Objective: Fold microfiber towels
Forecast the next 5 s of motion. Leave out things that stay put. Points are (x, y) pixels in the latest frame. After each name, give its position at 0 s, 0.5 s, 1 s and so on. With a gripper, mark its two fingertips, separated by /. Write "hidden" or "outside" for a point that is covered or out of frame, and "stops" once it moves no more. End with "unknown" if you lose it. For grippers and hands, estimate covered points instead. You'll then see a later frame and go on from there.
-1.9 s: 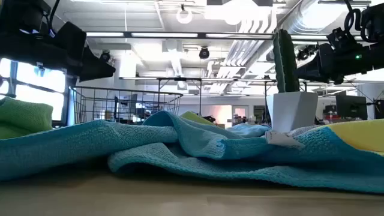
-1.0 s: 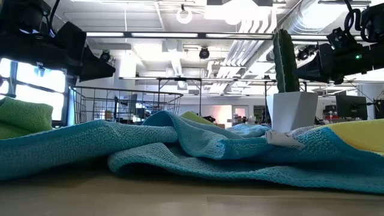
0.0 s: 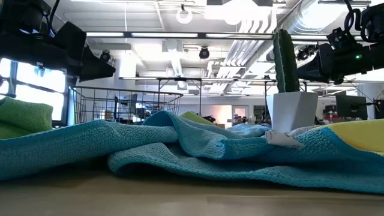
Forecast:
robot's right gripper: (292, 75)/(296, 78) (292, 75)/(296, 78) (292, 75)/(296, 78) (292, 75)/(296, 78) (293, 52)/(296, 60) (293, 48)/(296, 57) (295, 31)/(294, 42) (293, 22)/(292, 32) (266, 52)/(269, 58) (253, 71)/(255, 77) (269, 111)/(271, 114)

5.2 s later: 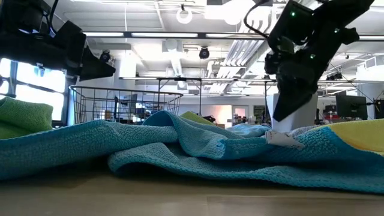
gray towel: (306, 137) (306, 137) (330, 140) (357, 142) stops
robot's left gripper: (113, 71)/(115, 68) (113, 71)/(115, 68) (113, 71)/(115, 68) (113, 71)/(115, 68) (113, 71)/(115, 68) (113, 71)/(115, 68) (113, 70)/(116, 67) (117, 55)/(116, 47) (100, 38)/(92, 24) (67, 24)/(49, 6) (64, 59)/(46, 44)
robot's right gripper: (274, 121)/(276, 122) (299, 147)/(302, 144) (361, 155)/(361, 157) outside (320, 73)/(316, 77) (270, 66)/(275, 66) (256, 69)/(263, 68) (251, 71)/(258, 70) (250, 72)/(257, 70) (247, 69)/(254, 69) (247, 71)/(254, 71)

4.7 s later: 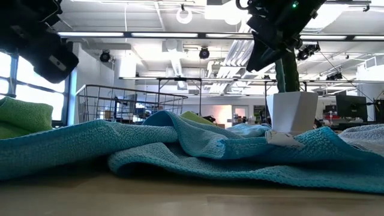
blue towel with white tag: (192, 153) (192, 153) (191, 153) (191, 154) (191, 154) (191, 154) (176, 156) (99, 151) (26, 143) (29, 139) (30, 141)
green towel: (24, 121) (23, 122) (7, 133) hidden hidden hidden hidden hidden hidden hidden hidden
lime green towel: (193, 128) (193, 128) (193, 128) (193, 128) (193, 128) (193, 128) (186, 128) (147, 132) (109, 135) stops
robot's left gripper: (56, 33)/(36, 14) (43, 110)/(27, 104) outside outside outside (143, 82)/(136, 76) (130, 148)/(121, 150) outside outside outside outside
robot's right gripper: (247, 71)/(254, 71) (247, 71)/(254, 71) (243, 89)/(251, 85) (231, 99)/(238, 94) (227, 111)/(234, 107) (228, 110)/(233, 107) (228, 109)/(233, 107) (225, 108)/(231, 106) (208, 95)/(214, 94) (213, 94)/(222, 91) (225, 130)/(233, 126)

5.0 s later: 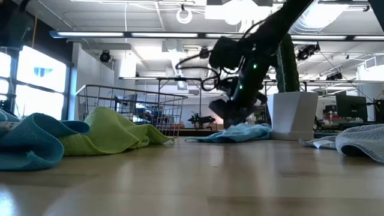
lime green towel: (108, 135) (108, 135) (108, 135) (108, 135) (108, 135) (108, 135) (108, 135) (108, 135) (108, 135) (102, 135) (71, 134)
light blue towel: (238, 133) (258, 139) (295, 143) (340, 136) (344, 130) (343, 129) (328, 131) (326, 130) (325, 130) (326, 130) (331, 131)
gray towel: (356, 142) (356, 142) (364, 142) hidden (382, 146) (381, 146) (373, 143) (367, 146) stops
robot's left gripper: outside (31, 56)/(14, 55) (48, 50)/(34, 50) (53, 48)/(40, 48) (67, 43)/(56, 43) (68, 41)/(58, 41) (69, 40)/(59, 40) (71, 39)/(62, 39) (109, 65)/(106, 63) (30, 139)/(15, 139) outside
robot's right gripper: (225, 130)/(233, 126) (234, 150)/(240, 148) (300, 151)/(301, 148) (383, 124)/(380, 114) (376, 110)/(375, 99) (359, 113)/(360, 101) (311, 120)/(317, 111) (272, 114)/(282, 108) (230, 113)/(237, 111) (227, 113)/(234, 111) (273, 131)/(278, 126)

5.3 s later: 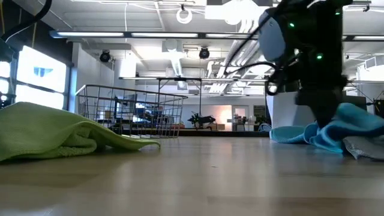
blue towel with white tag: hidden hidden (2, 123) (2, 123) (2, 123) (2, 123) (4, 125) (10, 132) (16, 138) stops
lime green towel: (53, 134) (53, 134) (61, 134) (61, 134) (61, 134) (61, 135) (70, 135) (97, 133) (143, 121) (167, 117) (169, 119)
light blue towel: (334, 131) (342, 126) stops
robot's left gripper: outside outside outside outside outside outside outside (103, 56)/(93, 50) (171, 39)/(171, 38) (171, 83)/(166, 85) (159, 120)/(153, 125)
robot's right gripper: (326, 130)/(329, 122) (361, 109)/(365, 98) (230, 92)/(233, 90) (189, 87)/(190, 86) (161, 142)/(161, 129) (158, 150)/(158, 144) (161, 150)/(161, 150) (193, 112)/(193, 112) (205, 63)/(205, 63) (209, 53)/(209, 53) (214, 62)/(214, 62)

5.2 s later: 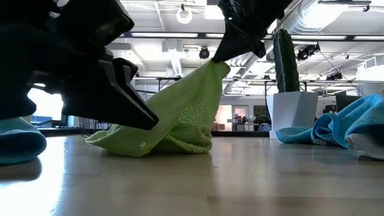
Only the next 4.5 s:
lime green towel: (170, 119) (170, 120) (171, 120) (172, 121) (174, 122) (171, 119) (163, 104) (170, 84) (179, 87) (183, 108)
robot's left gripper: (156, 119)/(153, 121) (152, 123)/(139, 129) (150, 132)/(141, 144) (153, 139)/(146, 147) (152, 145)/(149, 148) (138, 126)/(138, 126) (137, 13)/(137, 13) outside (151, 1)/(151, 1) (135, 58)/(135, 58)
robot's right gripper: (214, 63)/(214, 63) (215, 64)/(215, 64) (215, 64)/(215, 64) (216, 66)/(216, 66) (217, 66)/(217, 66) (231, 76)/(231, 76) (237, 65)/(237, 65) (236, 36)/(236, 36) (240, 31)/(240, 31) (238, 66)/(238, 66)

